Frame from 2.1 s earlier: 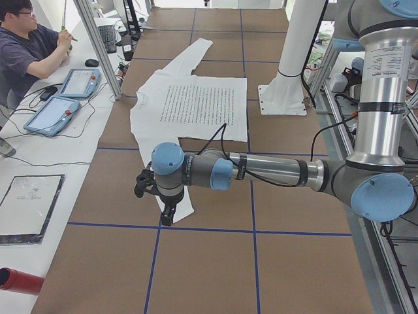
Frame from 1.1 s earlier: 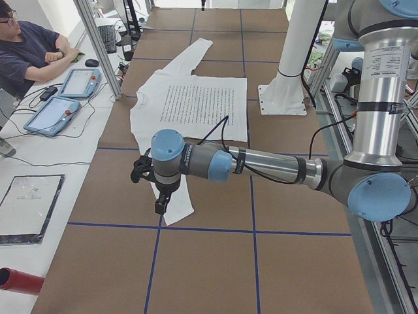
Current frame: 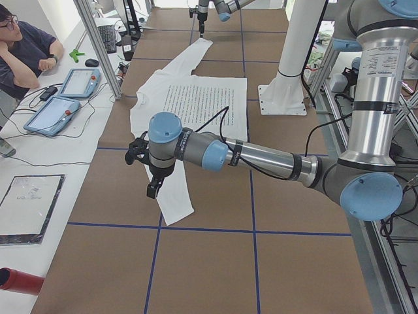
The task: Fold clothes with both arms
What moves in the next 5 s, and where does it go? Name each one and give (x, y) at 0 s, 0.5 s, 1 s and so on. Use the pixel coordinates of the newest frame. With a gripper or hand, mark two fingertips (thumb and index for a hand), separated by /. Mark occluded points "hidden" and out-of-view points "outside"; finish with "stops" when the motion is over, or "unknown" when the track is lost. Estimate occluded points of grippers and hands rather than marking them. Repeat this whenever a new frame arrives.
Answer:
robot's right gripper: (202, 39)/(201, 33) (204, 41)/(203, 36) (205, 43)/(204, 38) (205, 43)/(204, 39) (203, 43)/(203, 41) (201, 40)/(201, 40) (199, 36)/(199, 36) (188, 36)/(188, 36) (180, 44)/(180, 44) (177, 59)/(177, 59) (177, 76)/(177, 76)

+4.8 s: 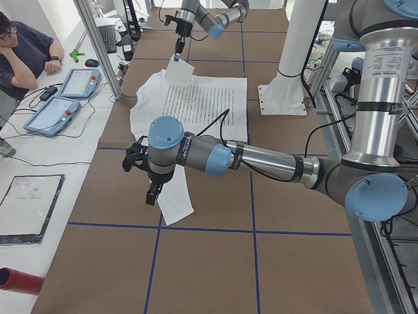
hand on the left: (7, 47)/(2, 38) (7, 47)/(2, 38) (6, 46)/(4, 35) (6, 44)/(7, 31) (6, 40)/(8, 28) (5, 36)/(7, 24) (5, 34)/(7, 23) (5, 35)/(7, 24) (5, 36)/(6, 25) (5, 37)/(5, 27) (5, 38)/(4, 29)
robot's left gripper: (153, 201)/(163, 179) (153, 202)/(162, 180) (152, 202)/(162, 179) (152, 201)/(161, 179) (151, 200)/(160, 178) (150, 198)/(157, 175) (163, 201)/(166, 180) (163, 215)/(166, 195) (169, 218)/(172, 199) (170, 214)/(173, 195) (170, 223)/(175, 204)
robot's right gripper: (176, 68)/(176, 68) (178, 89)/(178, 89) (172, 103)/(172, 103) (173, 111)/(173, 111) (176, 117)/(174, 112) (177, 112)/(177, 105) (183, 84)/(184, 76) (185, 58)/(186, 50) (185, 41)/(184, 33) (187, 39)/(186, 31) (188, 40)/(187, 33)

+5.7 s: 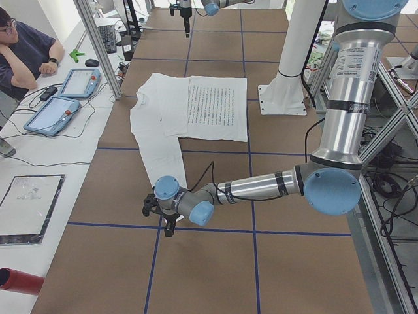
hand on the left: (6, 39)/(3, 33) (6, 37)/(5, 27) (5, 35)/(8, 21) (5, 36)/(8, 24) stops
robot's left gripper: (172, 233)/(177, 213) (169, 230)/(174, 210) (170, 228)/(174, 209) (172, 228)/(177, 209) (174, 228)/(178, 211) (175, 226)/(178, 213) (174, 223)/(176, 213) (174, 216)/(174, 213) (173, 210)/(173, 210) (165, 186)/(165, 186) (163, 150)/(163, 149)

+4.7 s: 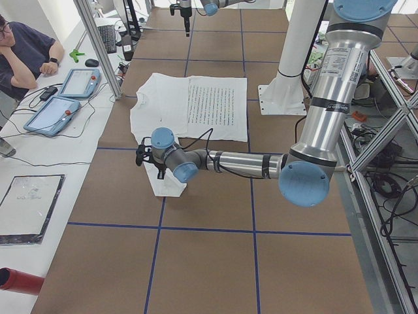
white long-sleeved printed shirt: (184, 116) (185, 113) (186, 110) (187, 106) stops
hand on the left: (5, 38)/(8, 27) (5, 38)/(8, 27) (5, 38)/(8, 27) (5, 38)/(8, 27) (5, 38)/(8, 27) (5, 38)/(8, 27) (5, 38)/(8, 27) (5, 39)/(6, 29) (5, 41)/(4, 32) (5, 42)/(1, 35) (5, 42)/(1, 35)
robot's left gripper: (163, 174)/(163, 174) (164, 140)/(164, 139) (171, 99)/(171, 99) (172, 60)/(172, 60) (183, 61)/(183, 61) (190, 67)/(190, 67) (196, 62)/(195, 55) (195, 68)/(191, 54) (187, 79)/(185, 66) (184, 93)/(184, 80) (194, 103)/(196, 88)
robot's right gripper: (189, 38)/(188, 31) (190, 37)/(189, 30) (190, 31)/(190, 24) (194, 25)/(194, 19) (195, 25)/(194, 19) (195, 26)/(194, 20) (194, 26)/(194, 20) (194, 27)/(194, 20) (192, 31)/(193, 25) (196, 44)/(197, 39) (210, 59)/(211, 53)

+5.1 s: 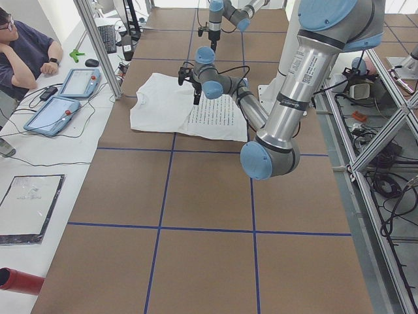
robot's left gripper: (196, 105)/(198, 90) (203, 115)/(205, 100) (203, 116)/(206, 101) (203, 115)/(206, 101) (203, 115)/(206, 101) (203, 115)/(206, 101) (203, 115)/(206, 101) (203, 115)/(206, 101) (203, 116)/(206, 101) (208, 125)/(210, 111) (234, 134)/(233, 120)
robot's right gripper: (214, 62)/(215, 56) (237, 72)/(237, 65) (245, 82)/(245, 73) (243, 83)/(243, 74) (244, 83)/(244, 76) (245, 83)/(245, 78) (245, 82)/(245, 78) (245, 83)/(245, 79) (246, 81)/(246, 80) (244, 78)/(244, 77) (240, 76)/(240, 76)

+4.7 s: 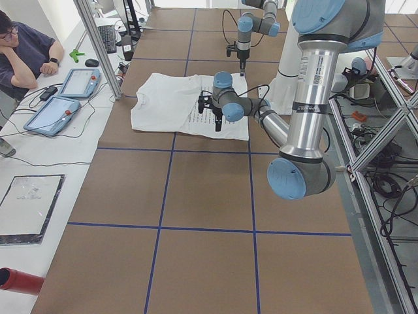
white long-sleeved printed shirt: (189, 105) (189, 105) (189, 105) (189, 105) (189, 105) (189, 105) (189, 105) (189, 105) (189, 104) (194, 103) (199, 101)
robot's left gripper: (216, 130)/(217, 116) (240, 134)/(238, 121) (244, 137)/(242, 125) (244, 141)/(242, 129) (244, 142)/(242, 132) (244, 142)/(242, 134) (244, 142)/(242, 134) (244, 139)/(243, 135) (245, 131)/(245, 131) (252, 116)/(251, 116) (259, 105)/(259, 105)
robot's right gripper: (243, 77)/(243, 77) (239, 76)/(239, 75) (239, 75)/(239, 75) (238, 75)/(238, 75) (237, 75)/(237, 75) (237, 75)/(237, 74) (236, 74)/(236, 74) (236, 74)/(236, 74) (234, 72)/(234, 72) (235, 66)/(235, 66) (243, 57)/(243, 56)

